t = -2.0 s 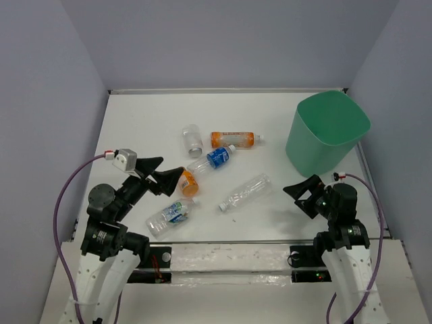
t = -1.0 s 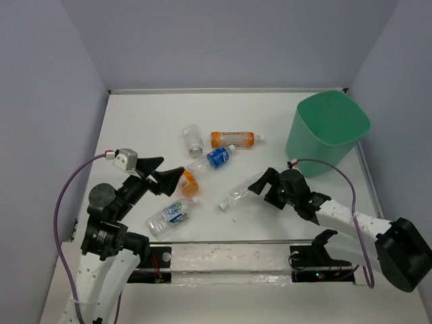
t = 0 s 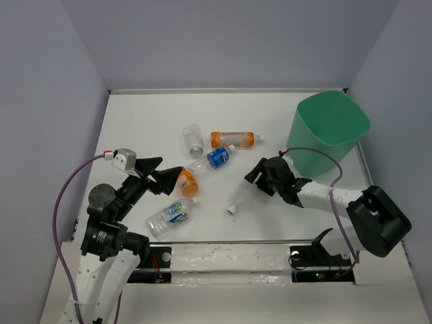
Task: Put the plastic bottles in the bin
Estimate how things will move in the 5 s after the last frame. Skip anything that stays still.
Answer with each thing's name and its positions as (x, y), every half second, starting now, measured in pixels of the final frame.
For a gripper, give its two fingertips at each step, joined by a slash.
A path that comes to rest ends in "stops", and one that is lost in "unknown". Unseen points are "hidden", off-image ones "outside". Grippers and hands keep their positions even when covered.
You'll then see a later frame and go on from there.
clear unlabeled bottle: (246, 191) (254, 173) (318, 106) (339, 100) (340, 135) hidden hidden hidden hidden hidden hidden
clear wide-mouth jar: (193, 140) (193, 140) (193, 140) (193, 140) (193, 140) (194, 142) (191, 136) (169, 113) (140, 114) (140, 120) (140, 121)
robot's left gripper: (162, 156)/(182, 165) (165, 156)/(183, 163) (162, 158)/(183, 157) (166, 143)/(186, 134) (173, 134)/(192, 125) (180, 141)/(199, 133) (182, 136)/(194, 130) (154, 92)/(168, 85) (122, 102)/(138, 97) (125, 106)/(141, 103) (126, 107)/(142, 104)
robot's right gripper: (246, 176)/(258, 184) (258, 159)/(268, 165) (318, 89)/(335, 95) (354, 77)/(374, 85) (338, 88)/(368, 98) (278, 128)/(300, 127) (229, 169)/(244, 157) (199, 209)/(207, 190) (175, 214)/(176, 190) (167, 225)/(163, 202) (168, 230)/(164, 212)

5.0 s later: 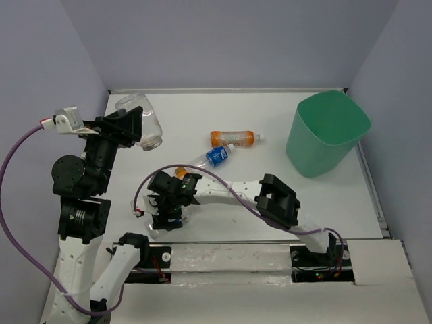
clear wide-mouth jar: (140, 122) (138, 122) (140, 122) (173, 116) (230, 113) (290, 92) (331, 103) (324, 132) (326, 138) stops
clear bottle with green and blue label: (170, 219) (170, 210) (261, 110) (337, 90) (318, 134) (318, 134) (318, 134) (319, 137) hidden hidden hidden
robot's left gripper: (126, 107)/(142, 104) (126, 108)/(142, 105) (126, 105)/(141, 105) (160, 101)/(171, 101) (218, 97)/(231, 98) (276, 77)/(292, 79) (321, 82)/(337, 86) (320, 93)/(343, 102) (225, 108)/(253, 117) (171, 171)/(194, 164) (172, 182)/(193, 172)
robot's right gripper: (168, 230)/(164, 212) (172, 225)/(170, 208) (239, 121)/(255, 108) (333, 77)/(353, 81) (329, 91)/(356, 99) (329, 131)/(329, 131) (324, 162)/(324, 162) (321, 168)/(321, 168) (307, 164)/(307, 164) (285, 162)/(293, 159) (250, 174)/(261, 168)

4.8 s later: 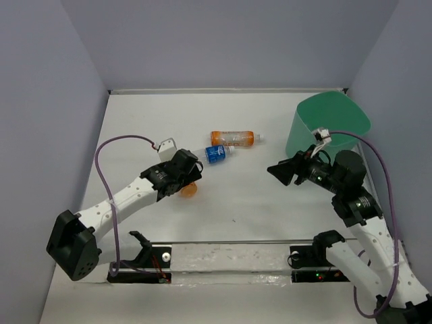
small orange juice bottle: (186, 182) (182, 182) (173, 171) (151, 148) (140, 142) (145, 142) (157, 139) (213, 118) (292, 96) (329, 117) (332, 131)
clear bottle with blue label: (209, 156) (209, 156) (209, 156) (209, 156) (207, 159) (264, 114) (324, 79) (331, 109) (321, 125) (320, 129) (319, 131)
robot's left gripper: (172, 182)/(194, 173) (171, 189)/(191, 179) (167, 182)/(182, 174) (145, 154)/(162, 146) (135, 151)/(153, 144) (136, 150)/(154, 143) (153, 147)/(169, 143) (200, 127)/(217, 126) (286, 93)/(306, 96) (331, 106)/(350, 112) (329, 104)/(352, 116)
robot's right gripper: (268, 166)/(278, 161) (232, 184)/(247, 175) (213, 170)/(225, 153) (199, 161)/(205, 141) (196, 171)/(198, 153) (196, 171)/(201, 154) (323, 63)/(349, 61) (328, 96)/(352, 105) (370, 106)/(370, 106) (361, 121)/(361, 121) (355, 123)/(355, 123)

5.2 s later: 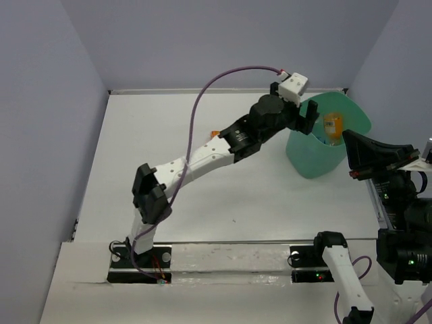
long orange bottle with white cap: (236, 139) (236, 139) (236, 139) (235, 140) (236, 144) (251, 150) (265, 148) (278, 136) (344, 96) (347, 111) (334, 116)
robot's left gripper: (294, 100)/(318, 114) (221, 116)/(240, 130) (229, 129)/(243, 145) (232, 131)/(244, 147) (229, 135)/(238, 144) (242, 126)/(253, 135) (265, 149)/(273, 160) (264, 146)/(276, 164) (204, 131)/(226, 143) (172, 145)/(198, 152) (172, 147)/(198, 155)
robot's right gripper: (350, 125)/(350, 125) (329, 131)/(330, 131) (319, 133)/(326, 129) (314, 134)/(321, 130) (305, 137)/(319, 130) (289, 137)/(302, 134) (268, 141)/(281, 136) (268, 135)/(274, 133) (345, 79)/(362, 82) (354, 88)/(371, 90) (326, 104)/(352, 105)

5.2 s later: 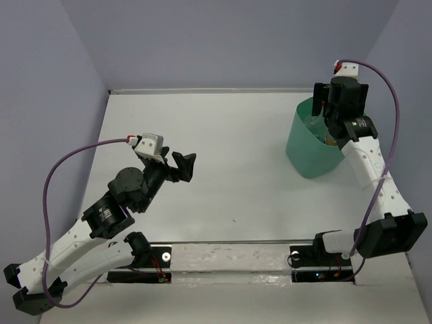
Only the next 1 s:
robot's left gripper: (171, 147)/(197, 154) (166, 145)/(192, 150) (157, 140)/(183, 146)
robot's right gripper: (326, 103)/(355, 106) (340, 96)/(341, 96) (318, 166)/(342, 143)

